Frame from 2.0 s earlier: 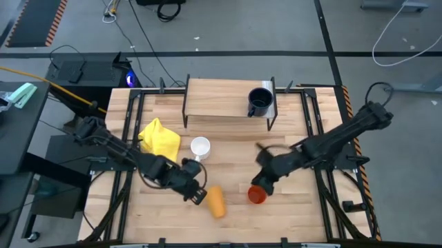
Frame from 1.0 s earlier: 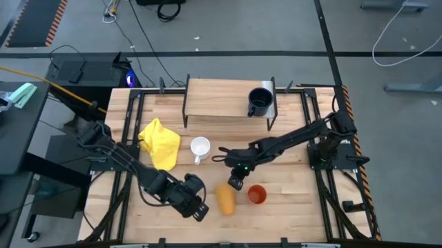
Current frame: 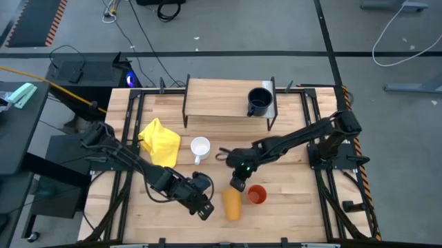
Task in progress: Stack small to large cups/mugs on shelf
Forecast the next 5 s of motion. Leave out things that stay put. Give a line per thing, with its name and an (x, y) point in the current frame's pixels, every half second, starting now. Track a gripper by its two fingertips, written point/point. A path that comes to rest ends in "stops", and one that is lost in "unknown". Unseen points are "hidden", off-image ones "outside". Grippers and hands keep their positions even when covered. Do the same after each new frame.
small red cup: (257, 194) (257, 194) (257, 194) (257, 194) (257, 194) (257, 194) (257, 194) (257, 190) (256, 186) (255, 182) (255, 178)
robot's left gripper: (210, 202)/(211, 203) (214, 194)/(214, 195) (214, 193)/(215, 194) (213, 195)/(214, 196) (213, 195)/(214, 196) (216, 185)/(216, 186) (216, 187)/(216, 188) (219, 193)/(219, 193) (217, 199)/(217, 199) (218, 197)/(218, 198) (222, 188)/(222, 188)
robot's right gripper: (231, 182)/(231, 182) (256, 179)/(256, 179) (275, 203)/(276, 202) (272, 219)/(274, 219) (264, 216)/(265, 216) (252, 212)/(252, 212) (252, 208)/(252, 208) (252, 204)/(253, 204) (250, 195)/(250, 195) (248, 191)/(249, 191) (254, 200)/(255, 200)

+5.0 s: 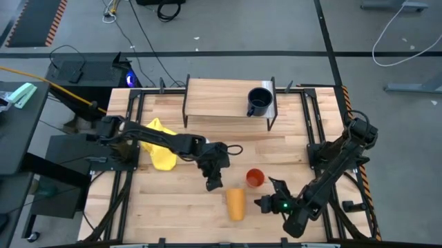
tall orange cup: (235, 204) (237, 204) (240, 204) (243, 204) (239, 204) (233, 203) (229, 203) stops
robot's left gripper: (222, 188)/(222, 188) (231, 186)/(231, 187) (227, 191)/(227, 192) (219, 198)/(219, 199) (220, 197)/(220, 198) (223, 190)/(223, 191) stops
robot's right gripper: (254, 200)/(255, 200) (255, 204)/(256, 204) (259, 212)/(260, 212) (255, 210)/(255, 210) (250, 203)/(250, 203) (244, 199)/(244, 199) (241, 199)/(241, 198) stops

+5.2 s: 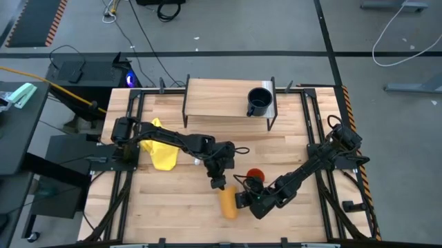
robot's left gripper: (223, 188)/(224, 190) (222, 190)/(222, 192) (224, 193)/(225, 195) (221, 189)/(222, 190) (221, 192)/(222, 194) (222, 194)/(222, 196) (221, 194)/(222, 195) (223, 196)/(223, 198) (224, 198)/(224, 199) (228, 198)/(228, 199) (229, 198)/(229, 198)
robot's right gripper: (237, 198)/(239, 198) (236, 197)/(238, 196) (236, 197)/(238, 196) (236, 197)/(238, 196) (236, 197)/(238, 196) (236, 197)/(238, 196) (236, 197)/(238, 197) (236, 198)/(238, 197) (236, 198)/(238, 197) (237, 197)/(239, 197) (258, 219)/(258, 219)

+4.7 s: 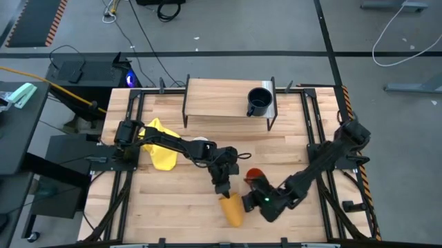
tall orange cup: (232, 209) (234, 208) (232, 199) (229, 191) stops
robot's left gripper: (229, 198)/(229, 198) (231, 198)/(231, 198) (233, 197)/(233, 197) (231, 201)/(231, 201) (231, 194)/(231, 194) (215, 179)/(215, 179) (214, 171)/(215, 173) (218, 175)/(218, 177) (223, 176)/(224, 179) (226, 182)/(226, 187) (224, 178)/(225, 183)
robot's right gripper: (242, 198)/(243, 198) (260, 225)/(260, 225) (243, 226)/(243, 226) (237, 214)/(237, 214) (239, 212)/(239, 212) (246, 204)/(248, 203) (247, 203)/(249, 202) (250, 204)/(252, 203) (257, 203)/(259, 202) stops

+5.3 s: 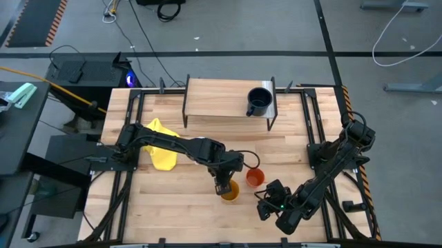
tall orange cup: (229, 191) (229, 191) (229, 191) (229, 191) (228, 191) (227, 189) (225, 185) (219, 162) (215, 132) (210, 115) (203, 102)
robot's left gripper: (224, 176)/(226, 181) (225, 177)/(226, 182) (225, 178)/(226, 183) (226, 178)/(227, 183) (227, 180)/(227, 180) (227, 180)/(227, 181) (225, 175)/(225, 176) (217, 151)/(217, 152) (214, 123)/(214, 123) (203, 97)/(203, 98) (195, 84)/(195, 85)

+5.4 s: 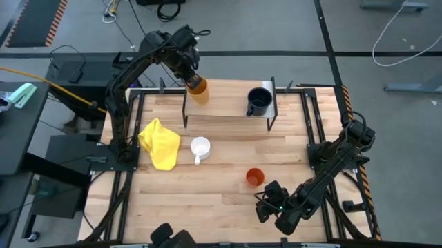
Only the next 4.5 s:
robot's left gripper: (193, 82)/(193, 82) (194, 83)/(194, 83) (194, 84)/(194, 84) (194, 84)/(194, 84) (194, 85)/(194, 86) (192, 88)/(193, 89) (191, 87)/(194, 90) (192, 81)/(196, 85) (184, 79)/(188, 83) (183, 98)/(186, 103)
robot's right gripper: (256, 204)/(258, 203) (256, 205)/(258, 204) (255, 206)/(257, 204) (255, 206)/(257, 204) (255, 206)/(257, 204) (255, 206)/(257, 204) (256, 206)/(257, 204) (256, 206)/(257, 204) (256, 205)/(258, 204) (264, 184)/(265, 183)

